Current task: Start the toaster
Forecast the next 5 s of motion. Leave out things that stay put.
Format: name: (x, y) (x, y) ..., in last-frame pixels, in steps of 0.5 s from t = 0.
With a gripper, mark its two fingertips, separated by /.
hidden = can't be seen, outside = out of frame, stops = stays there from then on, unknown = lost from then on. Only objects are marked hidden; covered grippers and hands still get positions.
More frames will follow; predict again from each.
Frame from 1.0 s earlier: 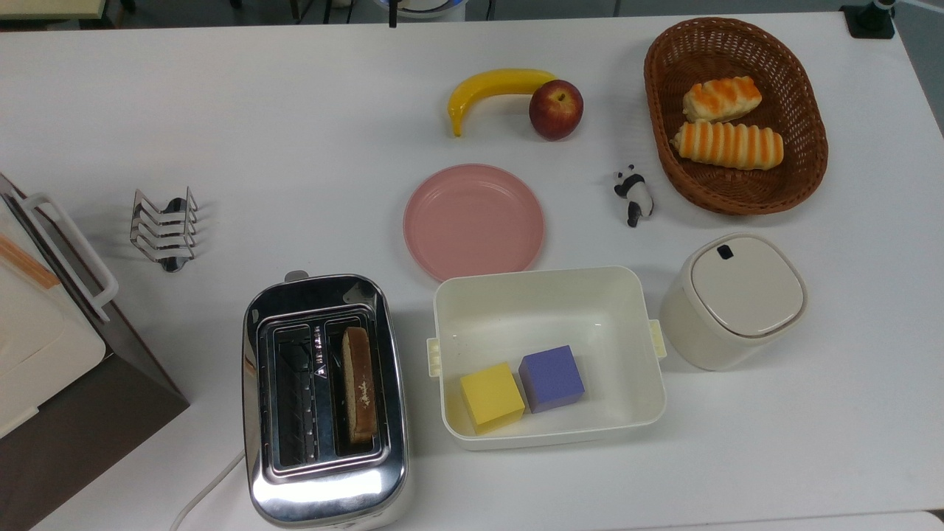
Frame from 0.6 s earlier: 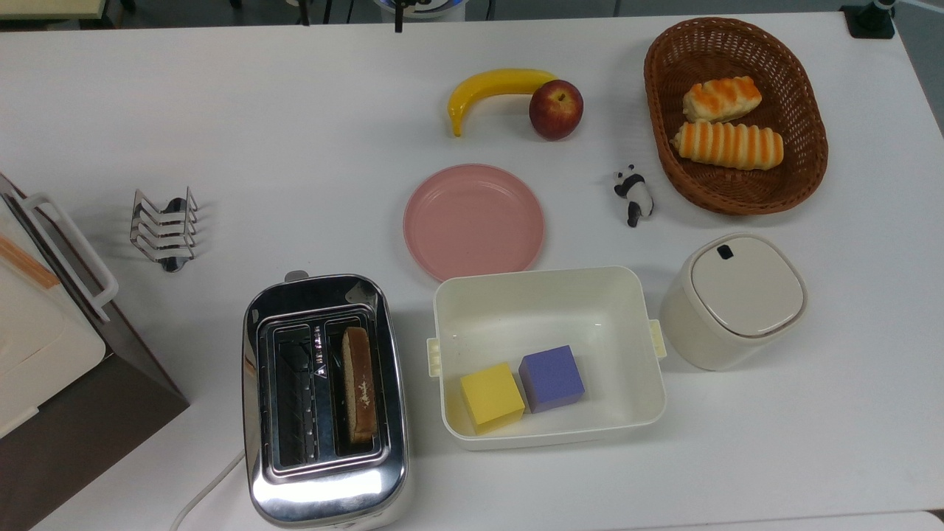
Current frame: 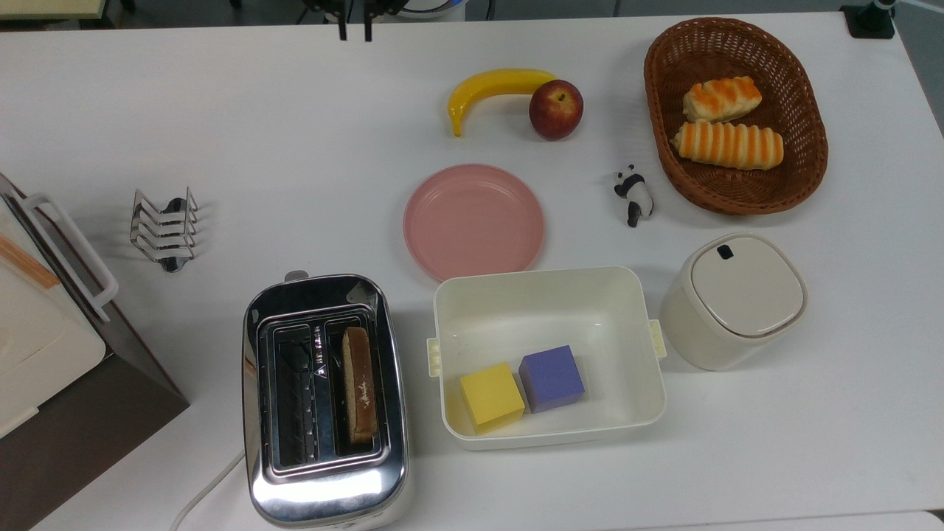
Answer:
gripper: (341, 37)/(366, 38) (353, 50)/(354, 50) (333, 123)/(334, 123) (298, 220)/(299, 220) (282, 256)/(282, 256) (292, 284)/(293, 284) (300, 292)/(300, 292) (305, 301)/(305, 301) stops

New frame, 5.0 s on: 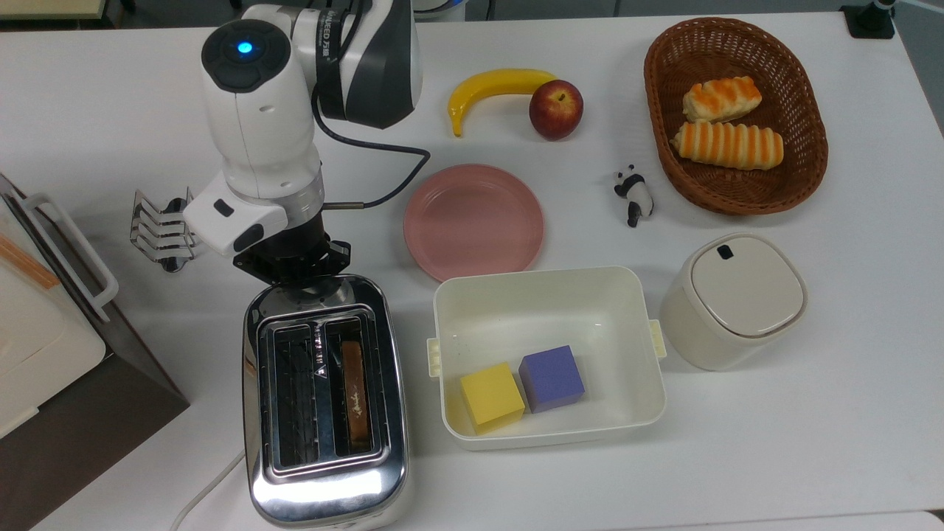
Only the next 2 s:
gripper: (303, 301)/(304, 301) (292, 267)/(293, 267) (298, 188)/(299, 188) (345, 109)/(346, 109) (327, 85)/(364, 83)

